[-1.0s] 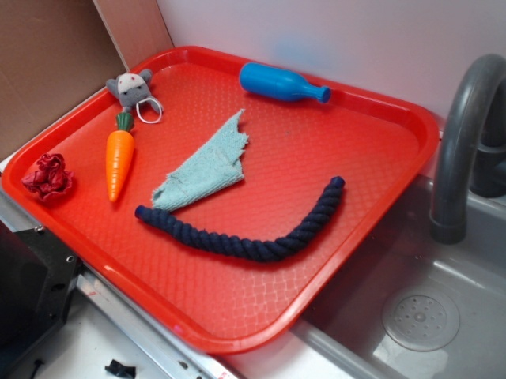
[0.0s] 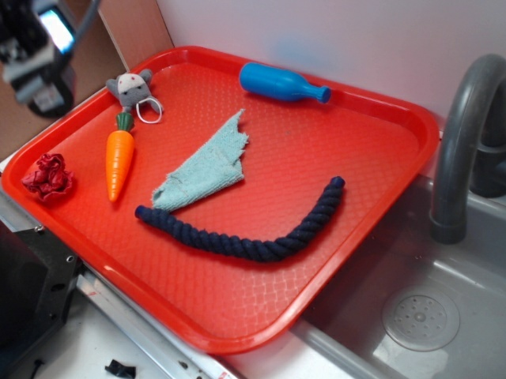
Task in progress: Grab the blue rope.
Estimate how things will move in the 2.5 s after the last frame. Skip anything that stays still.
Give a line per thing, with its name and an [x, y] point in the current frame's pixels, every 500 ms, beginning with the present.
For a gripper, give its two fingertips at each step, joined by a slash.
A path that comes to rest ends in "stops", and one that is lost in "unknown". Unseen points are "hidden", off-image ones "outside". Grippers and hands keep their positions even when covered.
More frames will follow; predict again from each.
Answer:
dark blue rope: [256, 249] [256, 249] [256, 249] [255, 249] [251, 246] [236, 230]
robot's right gripper: [75, 46]/[74, 88] [159, 124]/[133, 181] [199, 190]/[177, 245] [216, 223]/[195, 276] [216, 236]/[204, 266] [192, 201]/[190, 224]

